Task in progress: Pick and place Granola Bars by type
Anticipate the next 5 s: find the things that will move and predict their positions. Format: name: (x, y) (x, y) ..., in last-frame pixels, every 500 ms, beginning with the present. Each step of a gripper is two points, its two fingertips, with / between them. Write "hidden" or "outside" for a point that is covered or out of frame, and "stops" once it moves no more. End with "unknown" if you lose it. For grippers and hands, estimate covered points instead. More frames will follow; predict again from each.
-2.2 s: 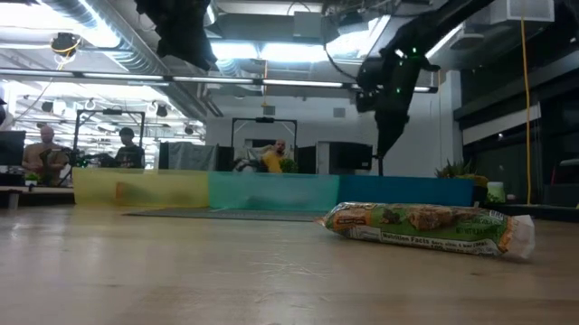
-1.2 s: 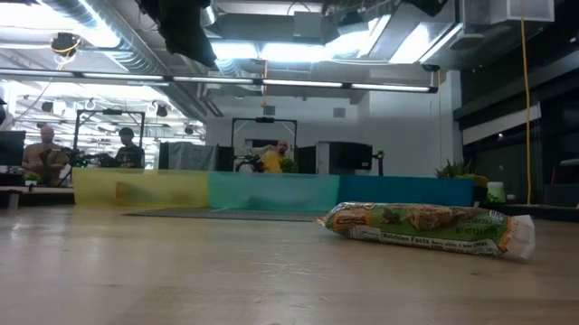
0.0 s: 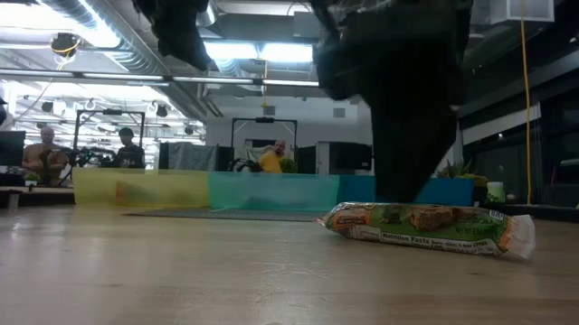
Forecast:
green wrapped granola bar: (427, 229) (414, 189) (397, 113) hidden (366, 30) (356, 54) (337, 94) (319, 135) (284, 137) (294, 159) (301, 181)
robot's left gripper: (206, 70)/(208, 63) (206, 69)/(209, 62) (206, 69)/(209, 62) (211, 65)/(214, 58) (215, 62)/(217, 55) (212, 65)/(216, 59) stops
robot's right gripper: (381, 199)/(401, 207) (385, 251)/(397, 246) (371, 134)/(372, 135) outside (363, 18)/(363, 19) (350, 53)/(350, 54) (332, 69)/(333, 69) (309, 130)/(310, 130) (279, 140)/(279, 140) (289, 164)/(289, 164) (292, 179)/(292, 179)

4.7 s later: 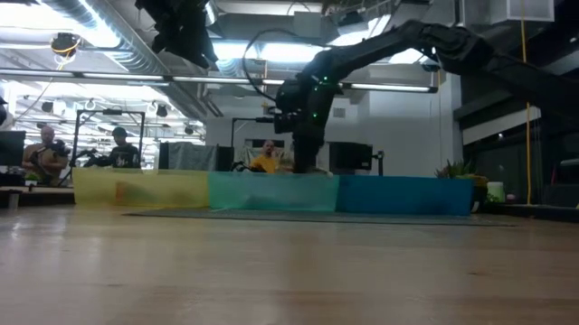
green wrapped granola bar: (302, 171) (300, 188) (297, 193) stops
robot's left gripper: (208, 68)/(216, 61) (208, 68)/(216, 62) (208, 68)/(216, 61) (206, 68)/(214, 62) outside outside (158, 21)/(158, 20) (157, 72)/(157, 72) (156, 79)/(156, 79) stops
robot's right gripper: (295, 176)/(295, 176) (295, 190)/(295, 190) (293, 195)/(293, 196) (290, 161)/(293, 163) (307, 42)/(308, 43) outside outside outside (406, 16)/(406, 17) (459, 22)/(459, 23) (502, 34)/(502, 34)

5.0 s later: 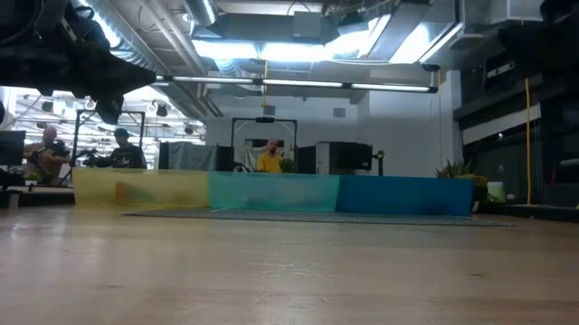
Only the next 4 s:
robot's right gripper: (502, 34)/(502, 34) (480, 65)/(480, 65) stops

